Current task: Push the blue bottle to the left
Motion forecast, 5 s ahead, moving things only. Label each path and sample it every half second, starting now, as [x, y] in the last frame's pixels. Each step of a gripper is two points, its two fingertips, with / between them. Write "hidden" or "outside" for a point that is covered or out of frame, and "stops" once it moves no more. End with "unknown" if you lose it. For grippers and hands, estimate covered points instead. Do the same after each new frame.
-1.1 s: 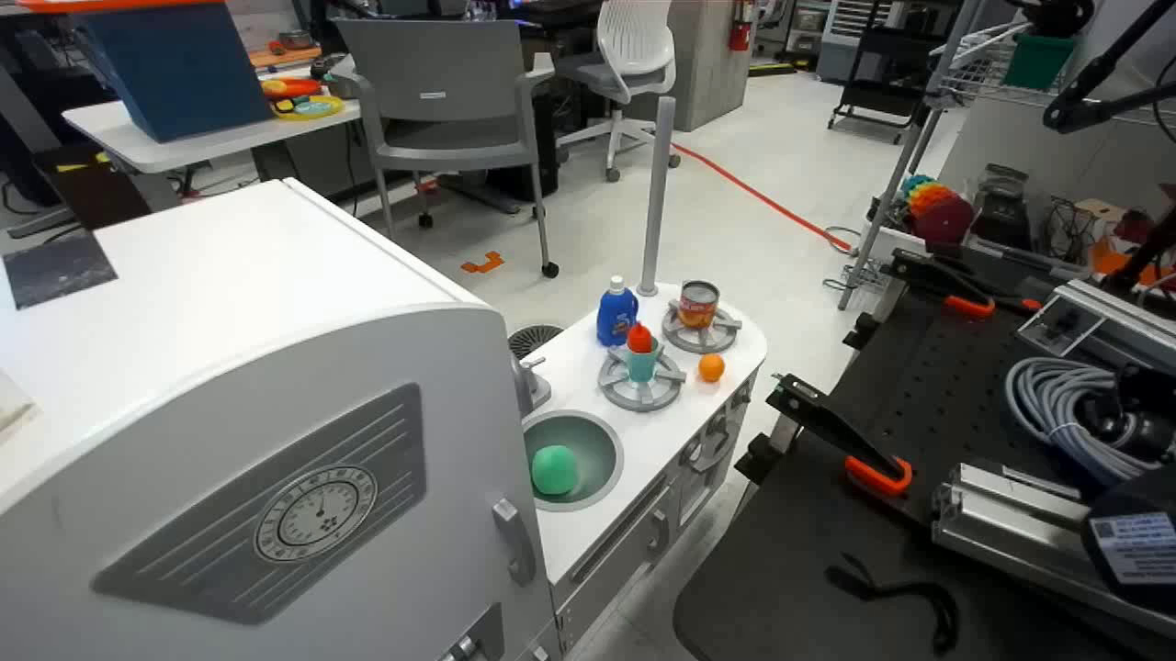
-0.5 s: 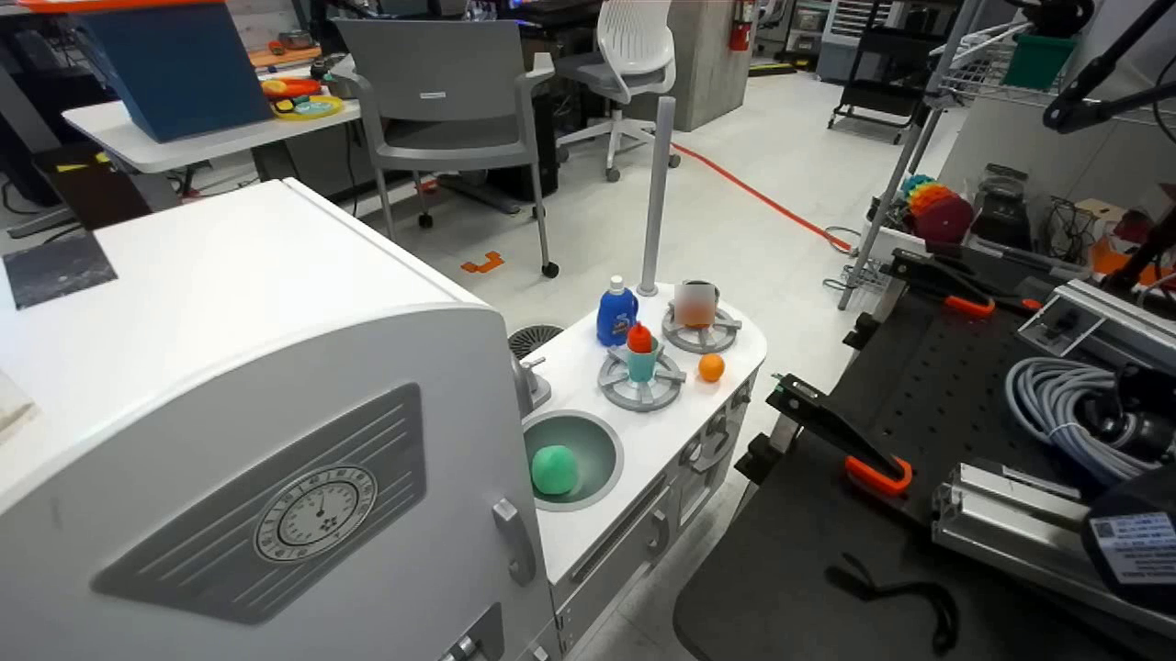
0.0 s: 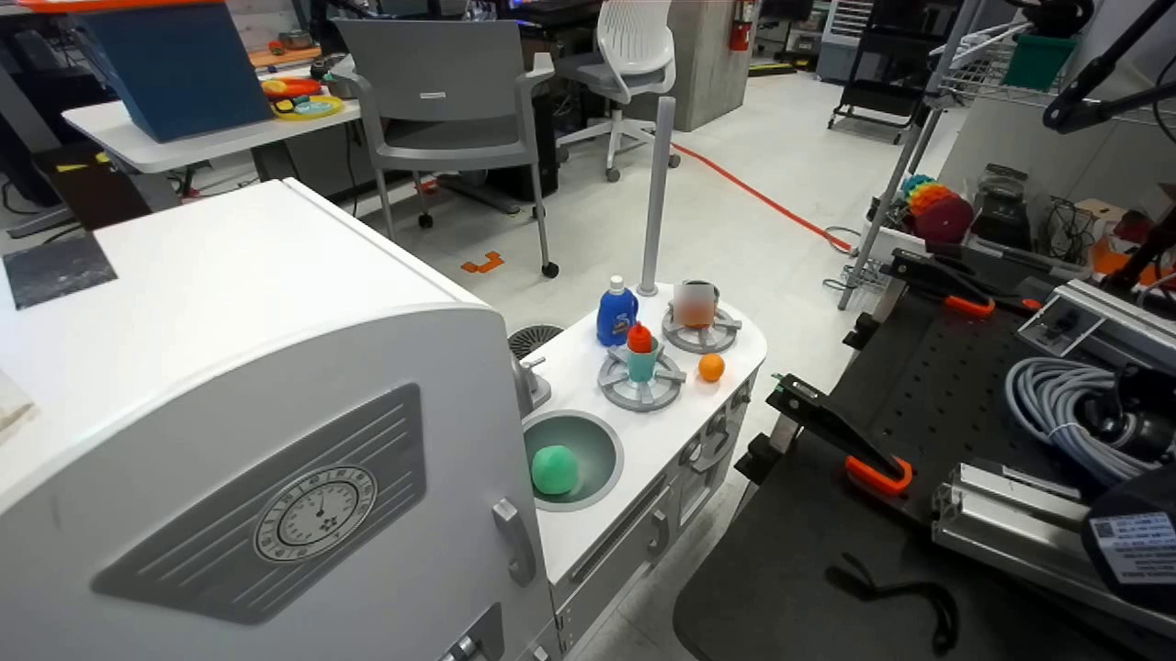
blue bottle: [617, 314] [617, 314] [617, 314] [617, 314] [617, 314] [617, 314] [617, 314] [617, 314] [618, 314] [617, 315] [590, 325]
gripper: outside outside [696, 167]/[763, 141] [673, 200]/[736, 180] [638, 235]/[698, 220] [597, 248]/[655, 233] [585, 271]/[642, 255] [582, 296]/[636, 280] [593, 300]/[637, 287] [605, 294]/[621, 289] [578, 305]/[595, 300]

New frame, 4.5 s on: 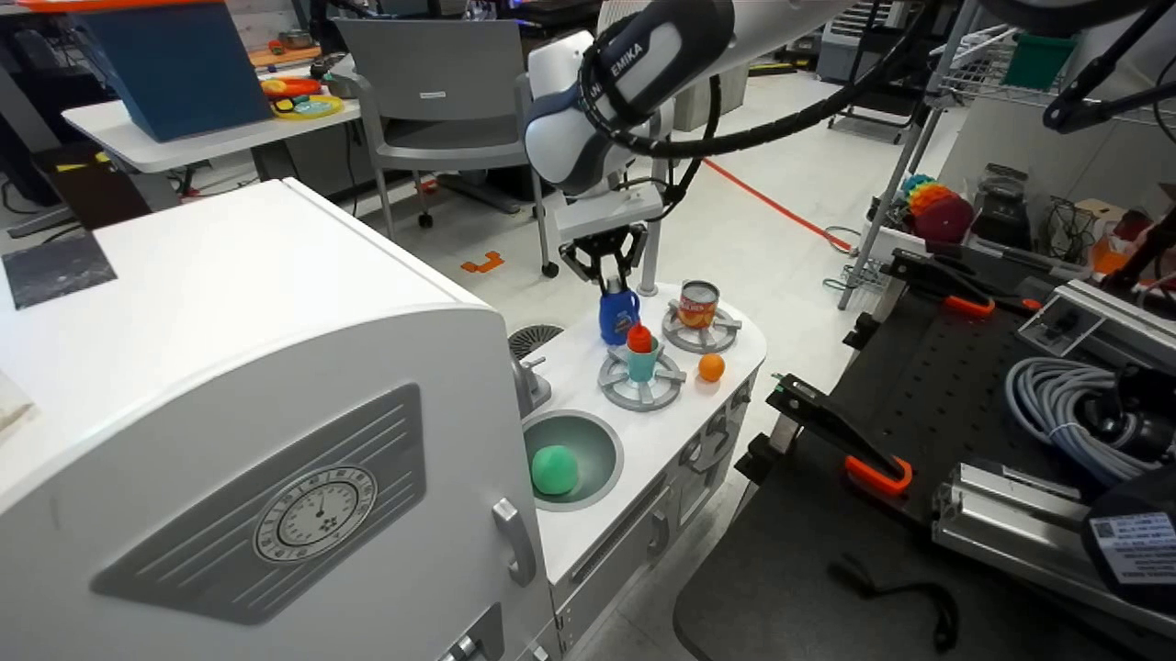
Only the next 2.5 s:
blue bottle: [619, 314] [592, 324] [564, 335] [542, 343] stops
gripper: [606, 294]/[623, 288] [580, 304]/[597, 299] [554, 315]/[570, 311] [531, 325]/[551, 320] [523, 332]/[562, 322] [514, 340]/[571, 323]

